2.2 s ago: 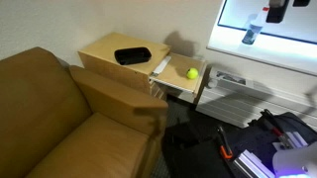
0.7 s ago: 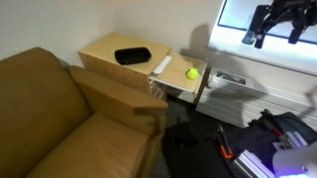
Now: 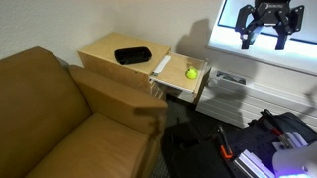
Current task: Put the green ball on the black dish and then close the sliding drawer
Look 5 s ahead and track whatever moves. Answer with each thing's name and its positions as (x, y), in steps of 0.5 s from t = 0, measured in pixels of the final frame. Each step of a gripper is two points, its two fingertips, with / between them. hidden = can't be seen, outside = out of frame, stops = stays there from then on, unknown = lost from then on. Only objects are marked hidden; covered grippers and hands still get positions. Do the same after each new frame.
gripper: (277, 50)/(246, 49) (277, 51)/(246, 50) (278, 64)/(247, 63) (276, 65)/(246, 63) (276, 58)/(246, 58) (247, 75)/(222, 76) (232, 74)/(209, 73) (199, 73)/(182, 69) (194, 81)/(179, 77) (199, 72)/(185, 67) (203, 70)/(189, 64)

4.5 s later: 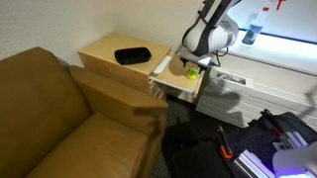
gripper: (199, 72)/(185, 67) (202, 71)/(189, 65) (209, 65)/(197, 56) (202, 72)/(191, 63) (200, 73)/(189, 64) (200, 72)/(188, 63) (200, 74)/(188, 65) (203, 78)/(191, 69) (201, 75)/(190, 66) stops

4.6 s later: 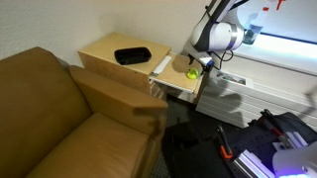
green tennis ball: (192, 74) (192, 74) (193, 74) (193, 74) (194, 74) (196, 76) (198, 76) (192, 75) (184, 71) (178, 67) (166, 53)
gripper: (202, 74)/(191, 64) (203, 74)/(192, 65) (200, 78)/(190, 69) (200, 78)/(190, 68) (202, 78)/(193, 69) (204, 79)/(194, 70) (203, 78)/(198, 72) (199, 78)/(193, 71) (191, 76)/(184, 69) (188, 73)/(181, 67) (172, 55)/(164, 47)

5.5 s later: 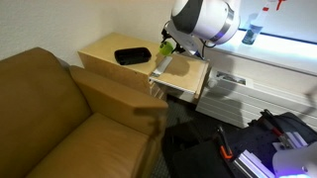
green tennis ball: (166, 48) (164, 51) (162, 50) (160, 49) (164, 46) (168, 44) (161, 41) (148, 38) (145, 27) stops
gripper: (172, 51)/(163, 42) (170, 53)/(161, 45) (165, 51)/(156, 43) (165, 51)/(156, 43) (165, 51)/(156, 43) (179, 45)/(170, 39) (153, 47)/(142, 40) (153, 46)/(141, 39) (153, 28)/(142, 18) stops

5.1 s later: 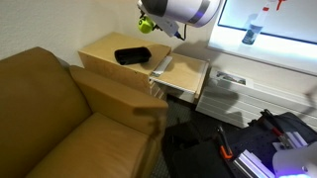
green tennis ball: (146, 25) (157, 53) (148, 46) (147, 41) (149, 31) (148, 21) (153, 34) (152, 40) (145, 35) (147, 36) (149, 38)
gripper: (153, 27)/(142, 17) (164, 53)/(154, 47) (154, 47)/(144, 40) (153, 39)/(143, 31) (158, 37)/(149, 29) (153, 22)/(145, 10) (159, 37)/(152, 29) (160, 47)/(152, 41) (151, 37)/(143, 31) (158, 41)/(151, 35) (154, 40)/(147, 34)

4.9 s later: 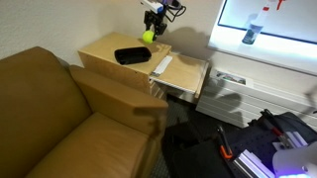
green tennis ball: (149, 37) (152, 44) (146, 43) (142, 42) (142, 43) (140, 44) (139, 42) (137, 43) (132, 47) (127, 52) (128, 52)
gripper: (154, 40)/(147, 34) (158, 48)/(151, 43) (149, 49)/(142, 44) (148, 45)/(141, 38) (146, 46)/(139, 40) (145, 47)/(139, 41) (143, 45)/(136, 38) (145, 41)/(137, 30) (153, 49)/(146, 39) (168, 60)/(163, 53) (173, 63)/(171, 58)

